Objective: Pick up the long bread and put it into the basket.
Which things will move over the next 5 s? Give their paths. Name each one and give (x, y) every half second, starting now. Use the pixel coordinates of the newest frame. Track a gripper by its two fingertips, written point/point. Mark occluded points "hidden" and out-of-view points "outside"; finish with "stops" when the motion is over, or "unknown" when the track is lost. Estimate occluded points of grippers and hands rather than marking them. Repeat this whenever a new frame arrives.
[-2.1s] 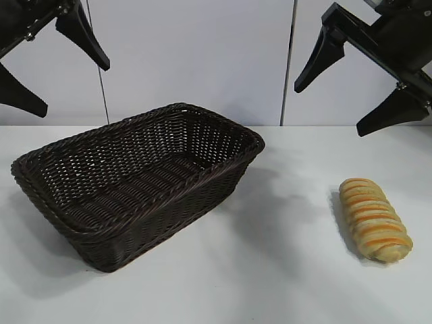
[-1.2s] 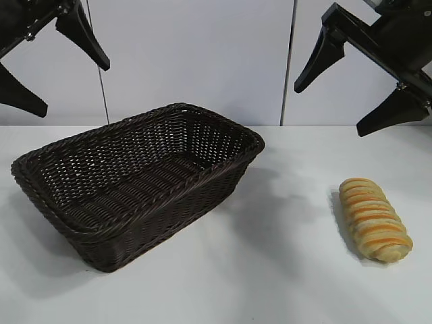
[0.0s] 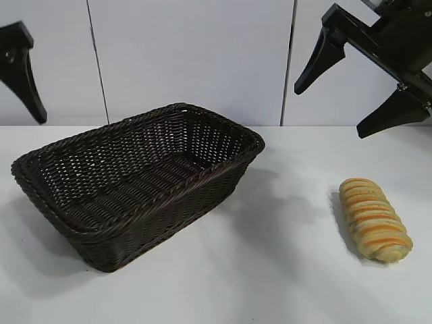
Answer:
dark wicker basket: (138, 184) (138, 184) (138, 184) (159, 190) (182, 133) (191, 148) (190, 182) stops
left gripper: (43, 122)/(0, 148) (84, 171)/(11, 222) (85, 204)/(27, 242) (71, 208)/(48, 217) (93, 136)/(73, 143) (112, 145)/(94, 152) (116, 176)/(99, 180) (127, 157)/(85, 170) (134, 146)/(76, 165) outside outside

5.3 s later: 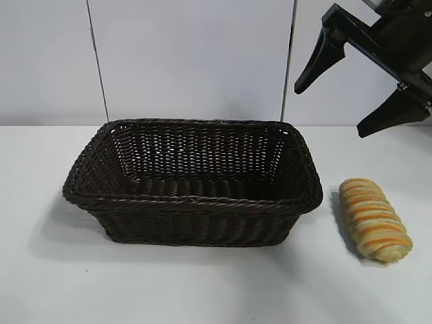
long striped bread: (375, 220) (375, 220) (375, 220) (375, 220) (375, 220) (375, 220) (375, 220) (375, 220) (377, 219) (388, 167) (367, 106)
right gripper: (297, 92)/(360, 136) (297, 92)/(360, 136) (297, 92)/(360, 136) (297, 92)/(360, 136) (312, 90)/(378, 123) (350, 115)/(422, 127) (355, 161)/(425, 166) (356, 198)/(421, 201) (374, 211)/(394, 209) (386, 159)/(399, 156) (364, 96)/(379, 94)

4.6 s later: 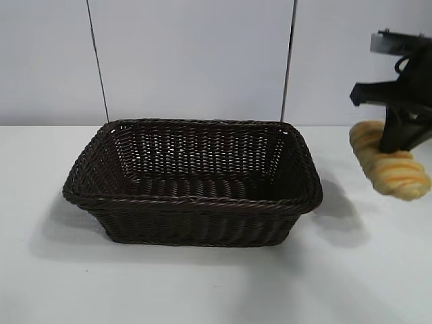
long striped bread: (389, 160) (364, 98) (243, 105) (202, 151) (201, 185) stops
right gripper: (387, 151)/(400, 148) (361, 89)/(376, 86) (241, 98)/(252, 92) (206, 149)/(213, 140) (197, 175)/(205, 165) (179, 146)/(192, 135) (201, 18)/(263, 12) outside outside outside outside

